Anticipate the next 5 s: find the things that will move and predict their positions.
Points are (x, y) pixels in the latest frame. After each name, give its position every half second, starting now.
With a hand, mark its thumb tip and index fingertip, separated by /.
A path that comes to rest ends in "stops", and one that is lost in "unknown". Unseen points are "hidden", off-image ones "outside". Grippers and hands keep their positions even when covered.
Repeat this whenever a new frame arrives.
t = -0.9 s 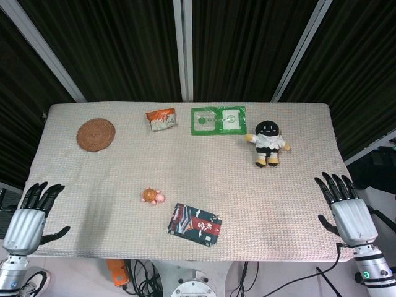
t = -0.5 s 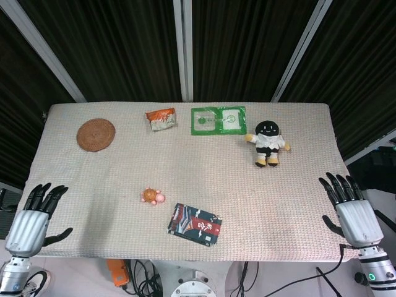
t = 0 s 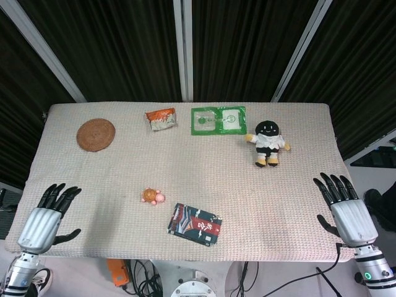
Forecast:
pink toy turtle with brown shell: (152, 196) (152, 196) (152, 196) (152, 196) (153, 196) (152, 197) (152, 201) (153, 200) (149, 201) stops
left robot hand: (80, 230)/(81, 189) (107, 224)/(115, 190) (128, 214)/(138, 187) (140, 209)/(150, 189) (145, 204)/(153, 192) (146, 201)/(151, 191) (147, 207)/(150, 196) (148, 209)/(156, 191) (148, 208)/(150, 196) (147, 209)/(147, 199) (145, 209)/(150, 194)
right robot hand: (317, 215)/(314, 179) (318, 217)/(314, 181) (317, 218)/(312, 183) (319, 218)/(315, 182) (322, 218)/(319, 181) (322, 218)/(319, 181) (324, 217)/(320, 181) (326, 217)/(323, 181) stops

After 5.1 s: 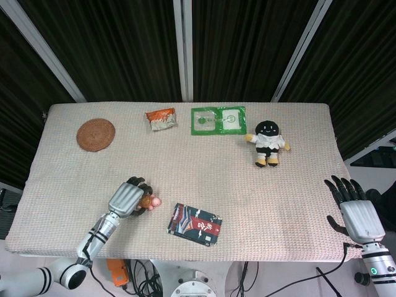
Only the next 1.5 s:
left robot hand: (145, 209)/(151, 193) (145, 207)/(145, 197) (144, 205)/(150, 186) (87, 206)/(85, 170)
right robot hand: (327, 216)/(325, 180) (328, 217)/(325, 181) (328, 216)/(325, 180) (319, 215)/(316, 179)

